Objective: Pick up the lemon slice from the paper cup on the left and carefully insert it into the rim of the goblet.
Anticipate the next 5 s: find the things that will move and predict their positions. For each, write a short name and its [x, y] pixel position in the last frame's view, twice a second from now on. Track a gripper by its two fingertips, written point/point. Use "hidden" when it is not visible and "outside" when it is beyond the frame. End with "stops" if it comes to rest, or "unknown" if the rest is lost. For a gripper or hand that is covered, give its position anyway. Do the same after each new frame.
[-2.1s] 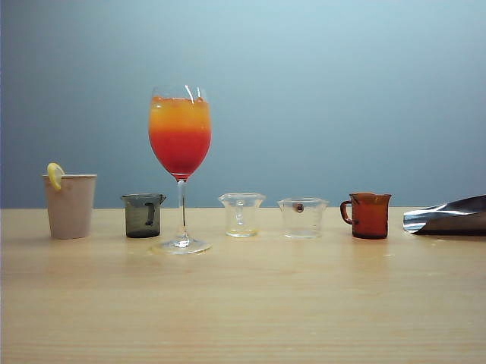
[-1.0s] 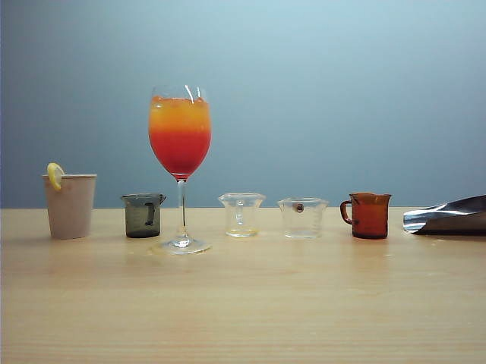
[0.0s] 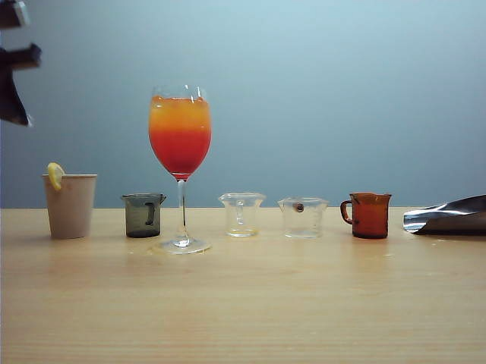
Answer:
lemon slice: [55, 176] [55, 176] [55, 176] [55, 176] [57, 176] [58, 175] [55, 176] [55, 176] [55, 176] [62, 158] [78, 126]
robot's left gripper: [22, 117]/[25, 116] [34, 149]/[50, 148] [22, 153]/[72, 150] [27, 160]/[73, 156] [47, 158]/[54, 157] [58, 149]/[61, 149] [38, 153]/[68, 149] [37, 169]/[67, 165] [41, 168]/[64, 165] [57, 157]/[60, 157] [69, 118]/[72, 118]

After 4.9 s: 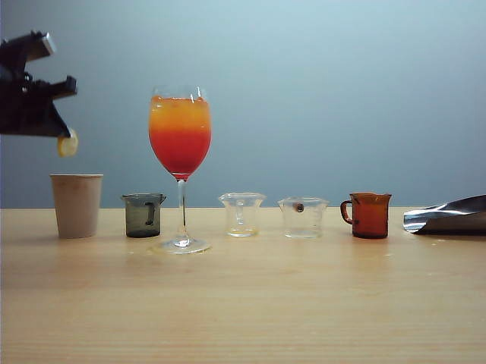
lemon slice: [68, 143] [105, 82] [126, 38] [139, 39] [136, 41] [151, 55] [148, 64] [149, 66] [155, 70] [155, 73] [153, 79]
robot's left gripper: [64, 130]/[67, 129] [99, 69]/[101, 68] [119, 23]/[120, 19] [135, 22]/[136, 19] [127, 23]/[128, 20] [146, 38]/[147, 36] [143, 50]/[144, 48] [145, 44]/[147, 42] [153, 55]/[154, 52] [151, 55]/[153, 53] [148, 63]/[149, 61]

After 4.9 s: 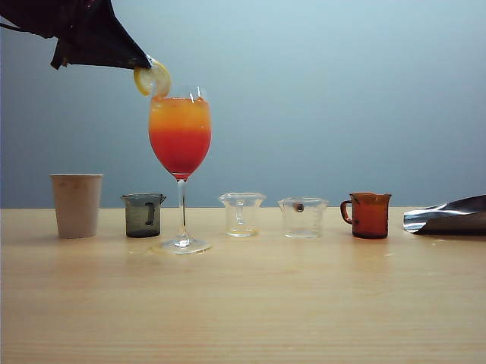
lemon slice: [152, 79] [159, 79] [162, 73] [158, 74] [154, 79] [151, 82] [152, 86] [151, 89] stops
robot's left gripper: [148, 63]/[149, 61] [150, 60]/[152, 58] [161, 66]/[162, 64] [152, 60]/[154, 58] [150, 65]/[152, 63] [149, 66]/[151, 65] [150, 73]/[152, 72] [147, 76]/[154, 69] [145, 78]/[158, 65] [143, 64]/[155, 51] [138, 23]/[139, 22]

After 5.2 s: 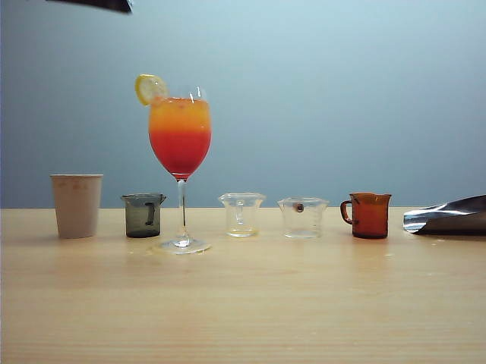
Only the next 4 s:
robot's right gripper: outside outside outside [389, 51]/[389, 51] [428, 114]/[428, 114] [457, 181]/[457, 181] [453, 177]/[462, 181] [460, 160]/[467, 163] outside

